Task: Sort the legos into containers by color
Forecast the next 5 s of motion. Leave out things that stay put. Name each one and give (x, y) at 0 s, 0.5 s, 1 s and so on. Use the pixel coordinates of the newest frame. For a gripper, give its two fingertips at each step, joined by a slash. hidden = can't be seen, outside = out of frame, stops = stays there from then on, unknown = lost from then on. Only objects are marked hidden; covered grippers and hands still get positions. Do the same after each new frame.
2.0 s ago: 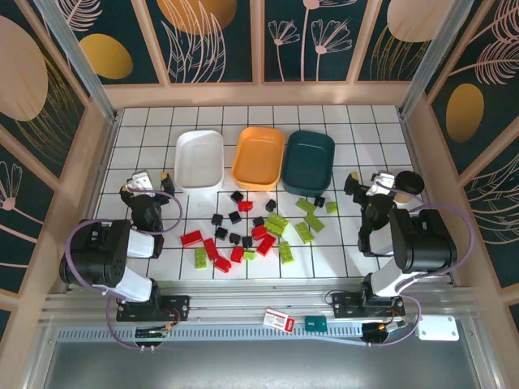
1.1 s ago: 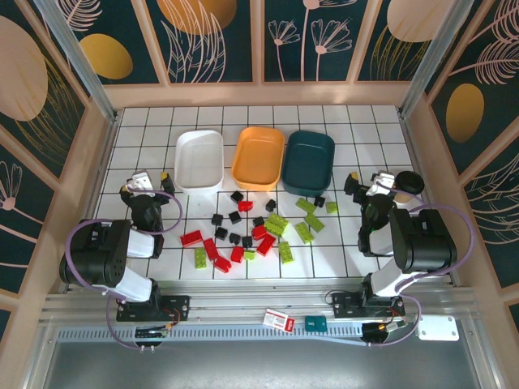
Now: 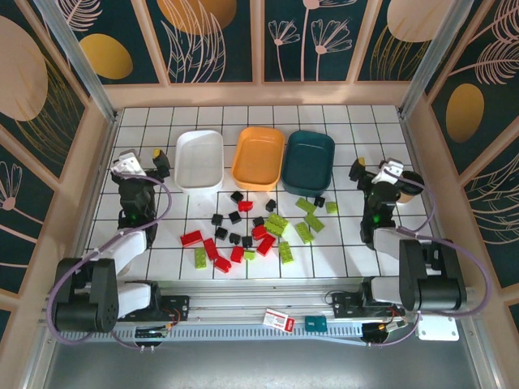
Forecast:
white container: (200, 162) (200, 162) (202, 162) (206, 163) (211, 163) (215, 164) stops
long green lego brick: (285, 252) (285, 252) (285, 252) (285, 252) (285, 252) (285, 252) (285, 252) hidden (286, 217) hidden (309, 166)
robot's left gripper: (125, 160)/(155, 150) (132, 163)/(145, 144) (179, 176)/(192, 164) (165, 163)/(181, 150) (182, 171)/(196, 162) (188, 169)/(206, 155) (174, 164)/(192, 151) (173, 175)/(192, 162) (173, 178)/(192, 164) (173, 184)/(192, 170) (175, 185)/(193, 171)
robot's right gripper: (364, 160)/(391, 170) (357, 161)/(377, 178) (307, 183)/(332, 189) (300, 188)/(325, 190) (303, 188)/(327, 189) (293, 214)/(313, 214) (279, 255)/(298, 250) (285, 254)/(292, 251) (308, 176)/(314, 177) (310, 156)/(324, 160) (309, 167)/(325, 170)

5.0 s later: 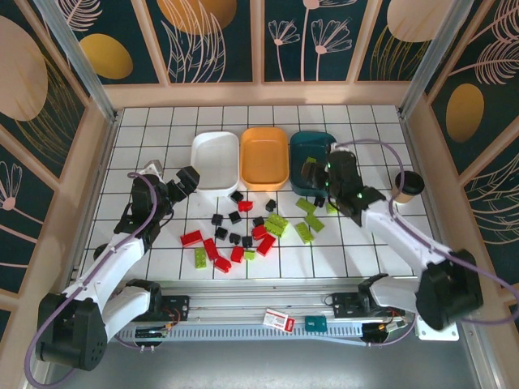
long green lego brick: (304, 233) (304, 233) (304, 233) (303, 237) (301, 206) (304, 166) (310, 162) (315, 177) hidden hidden hidden
robot's left gripper: (175, 185)/(193, 171) (176, 188)/(195, 173) (176, 188)/(195, 174) (177, 189)/(195, 174) (177, 189)/(196, 174) (177, 189)/(196, 175) (176, 193)/(195, 178) (187, 211)/(206, 200) (205, 216)/(222, 214) (207, 218)/(217, 216) (211, 182)/(218, 180)
robot's right gripper: (308, 167)/(325, 171) (300, 228)/(318, 229) (296, 238)/(312, 238) (298, 237)/(310, 236) (298, 219)/(303, 218) (283, 164)/(289, 163) (306, 158)/(319, 161) (299, 163)/(314, 166) (301, 175)/(315, 178) (301, 172)/(316, 175) (305, 178)/(319, 181)

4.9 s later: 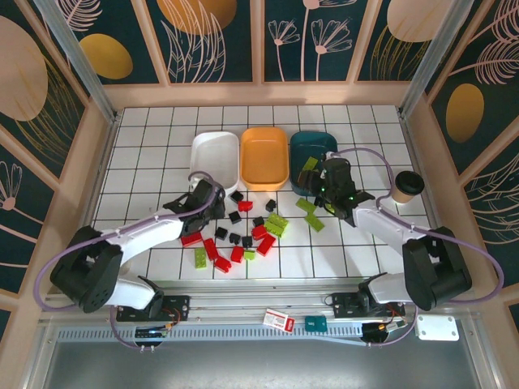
small black lego brick: (271, 206) (271, 206) (271, 206) (271, 206) hidden hidden hidden hidden (212, 176) (209, 176) (206, 176)
robot's left gripper: (210, 205)/(217, 204) (205, 161)/(213, 159) (199, 151)/(224, 141) (195, 183)/(218, 172) (190, 194)/(211, 184) (188, 199)/(210, 189) (186, 199)/(208, 189) (183, 198)/(205, 188) (176, 204)/(199, 192) (175, 221)/(197, 208) (175, 242)/(199, 231)
robot's right gripper: (304, 176)/(318, 179) (306, 183)/(320, 186) (299, 190)/(313, 192) (278, 211)/(293, 208) (265, 204)/(281, 206) (263, 199)/(277, 202) (271, 203)/(278, 205) (258, 187)/(265, 186) (212, 165)/(219, 164) (215, 169)/(229, 166) (239, 177)/(253, 175)

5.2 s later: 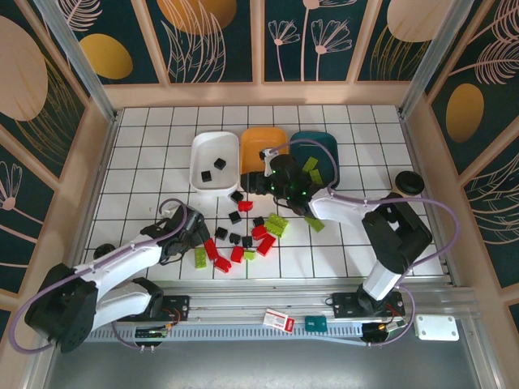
robot's left gripper: (178, 242)/(201, 232) (179, 241)/(195, 235) (218, 186)/(234, 181) (255, 155)/(271, 153) (255, 150)/(279, 146) (228, 180)/(253, 174) (219, 205)/(243, 200) (217, 205)/(241, 199) (217, 205)/(241, 199) (215, 204)/(240, 199) (211, 202)/(236, 196)
robot's right gripper: (243, 177)/(257, 175) (257, 184)/(271, 182) (287, 187)/(301, 187) (296, 198)/(310, 200) (297, 202)/(312, 203) (303, 207)/(319, 210) (305, 212)/(321, 214) (307, 218)/(320, 219) (309, 219)/(313, 219) (308, 191)/(312, 191) (307, 159)/(311, 160)

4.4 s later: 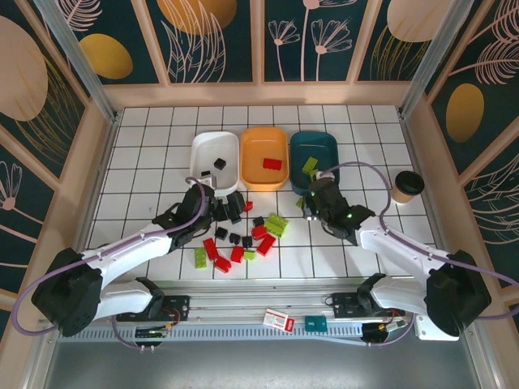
small black lego brick: (234, 217) (234, 217) (234, 217) (234, 217) hidden hidden hidden hidden hidden (223, 174) (223, 174)
robot's left gripper: (216, 205)/(240, 199) (212, 202)/(236, 196) (210, 201)/(234, 195) (208, 202)/(232, 197) (213, 212)/(234, 209) (223, 216)/(242, 217) (227, 215)/(236, 216) (213, 180)/(220, 179) (200, 165)/(214, 160) (198, 161)/(220, 153) (189, 195)/(213, 186)
robot's right gripper: (307, 201)/(311, 201) (307, 159)/(311, 160) (301, 149)/(317, 152) (284, 187)/(301, 185) (284, 206)/(300, 204) (285, 207)/(302, 206) (288, 209)/(304, 207) (287, 208)/(304, 207) (291, 210)/(307, 209) (286, 221)/(300, 219) (261, 241)/(277, 234)

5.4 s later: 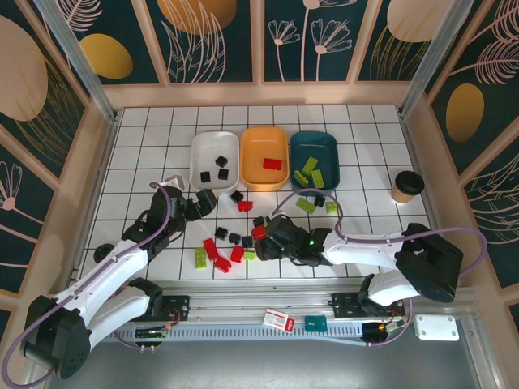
long red lego brick: hidden (266, 246) (276, 250) hidden hidden (263, 176) stops
robot's left gripper: (187, 204)/(210, 195) (187, 206)/(210, 196) (187, 207)/(210, 197) (187, 207)/(210, 197) (185, 211)/(209, 201) (184, 220)/(203, 211) (189, 241)/(202, 235) (187, 260)/(200, 254) (190, 261)/(206, 257) (200, 257)/(209, 256) (208, 233)/(216, 232)
robot's right gripper: (260, 247)/(278, 242) (258, 242)/(276, 240) (272, 243)/(281, 242) (279, 223)/(288, 222) (268, 164)/(276, 164) (259, 159)/(275, 158) (266, 174)/(281, 173) (267, 175)/(282, 175) (267, 176)/(283, 176) (269, 179)/(284, 179) (279, 175)/(295, 176)

